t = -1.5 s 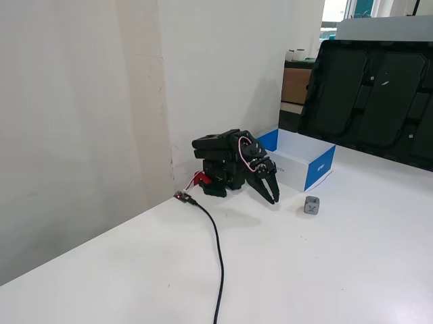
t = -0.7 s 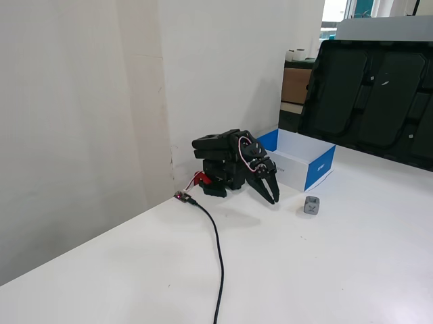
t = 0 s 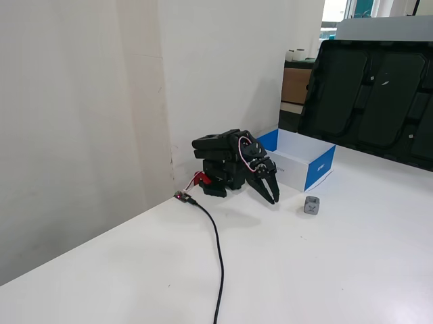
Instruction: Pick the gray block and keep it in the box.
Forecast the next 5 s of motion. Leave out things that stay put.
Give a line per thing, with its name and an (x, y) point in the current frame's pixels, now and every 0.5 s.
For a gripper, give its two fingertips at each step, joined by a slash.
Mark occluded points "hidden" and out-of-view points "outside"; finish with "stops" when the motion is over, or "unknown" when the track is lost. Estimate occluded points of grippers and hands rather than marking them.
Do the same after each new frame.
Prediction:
gripper: (275, 204)/(275, 204) (276, 203)/(276, 203) (276, 203)/(276, 203) (285, 193)/(285, 193) (290, 190)/(290, 190) (294, 191)/(302, 190) (297, 194)/(314, 195) (300, 198)/(320, 201) (300, 202)/(318, 205) (301, 205)/(318, 208) (302, 206)/(318, 209)

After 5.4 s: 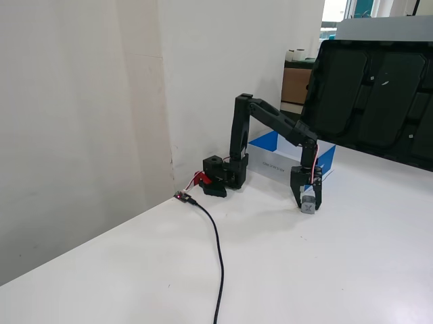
gray block: (308, 205) (313, 196) (329, 156) (318, 155) (308, 155) (290, 157) (290, 157) (290, 157) hidden (290, 157) (290, 157)
gripper: (302, 207)/(312, 209) (306, 200)/(317, 201) (322, 162)/(333, 160) (302, 132)/(310, 128) (298, 141)/(305, 137) (296, 144)/(306, 140) (309, 147)/(311, 146) (312, 170)/(312, 170) (294, 194)/(294, 194) (288, 199)/(288, 199) (283, 199)/(283, 199)

